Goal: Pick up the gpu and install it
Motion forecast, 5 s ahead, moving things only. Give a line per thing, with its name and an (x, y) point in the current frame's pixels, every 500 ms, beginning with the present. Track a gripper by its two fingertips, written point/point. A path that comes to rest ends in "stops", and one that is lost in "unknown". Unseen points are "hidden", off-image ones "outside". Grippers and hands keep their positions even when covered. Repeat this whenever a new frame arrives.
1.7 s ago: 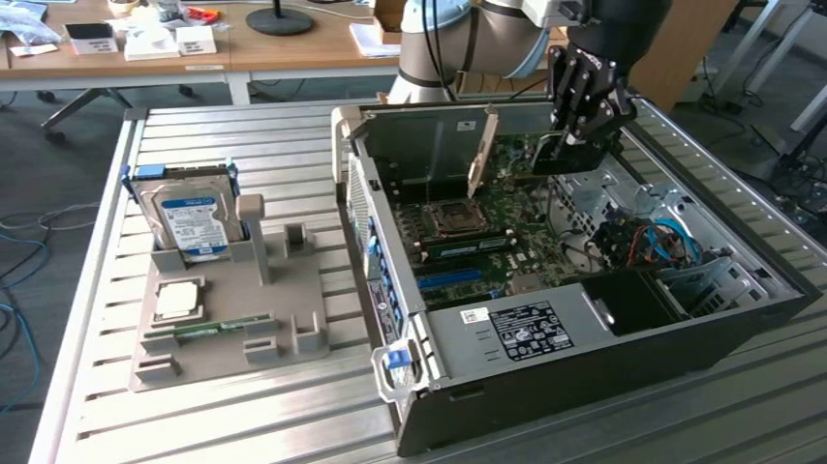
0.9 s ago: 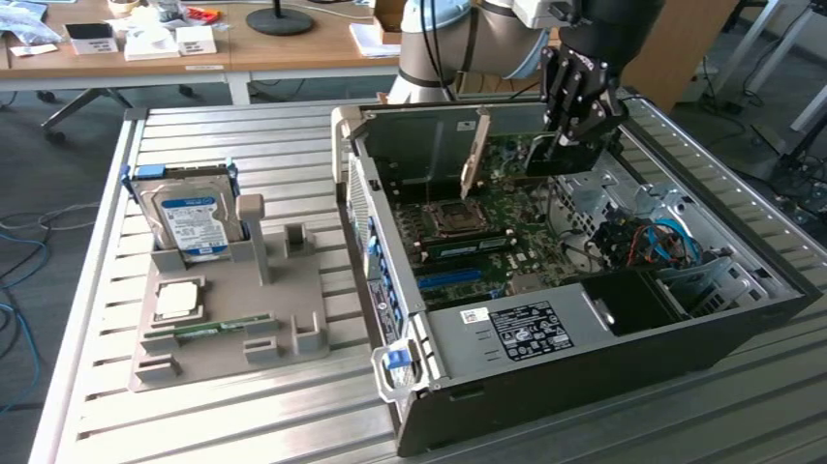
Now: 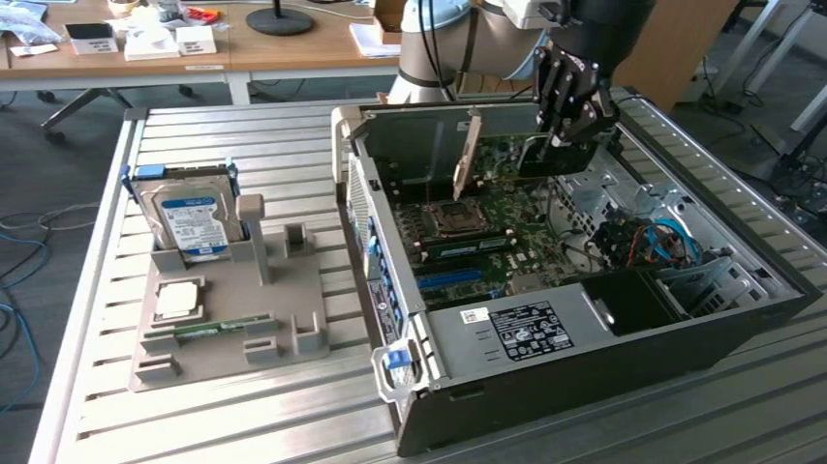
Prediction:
graphics card with metal bracket: (522, 162) (520, 166) (519, 170) (517, 175) (517, 175) (516, 177) (516, 179) stops
gripper: (543, 146)/(549, 156) (542, 149)/(548, 159) (540, 154)/(546, 164) (539, 159)/(544, 169) (538, 160)/(544, 170) (538, 161)/(544, 171) (537, 165)/(542, 175) (536, 167)/(542, 176) stops

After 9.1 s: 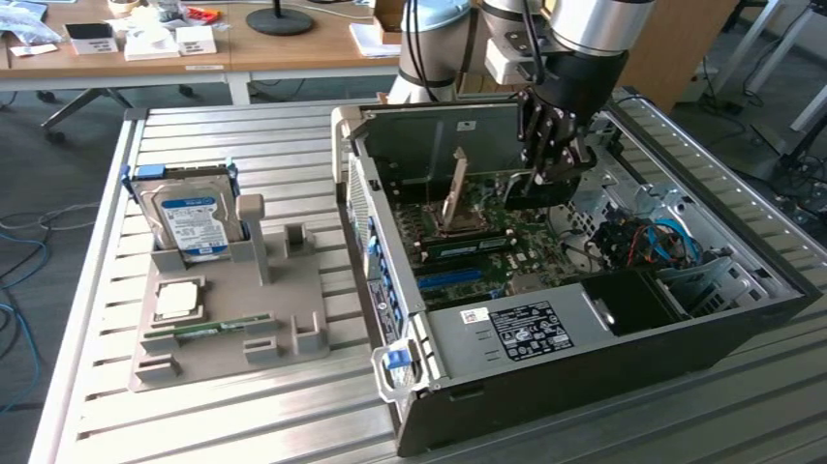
graphics card with metal bracket: (508, 196) (507, 198) (506, 199) (506, 201) (505, 202) (503, 206) (503, 208) (499, 209) (495, 209) stops
gripper: (528, 182)/(534, 192) (528, 182)/(534, 192) (527, 185)/(532, 195) (526, 189)/(531, 199) (525, 190)/(531, 200) (524, 193)/(529, 203) (523, 194)/(529, 204) (519, 195)/(524, 205) (514, 196)/(520, 206) stops

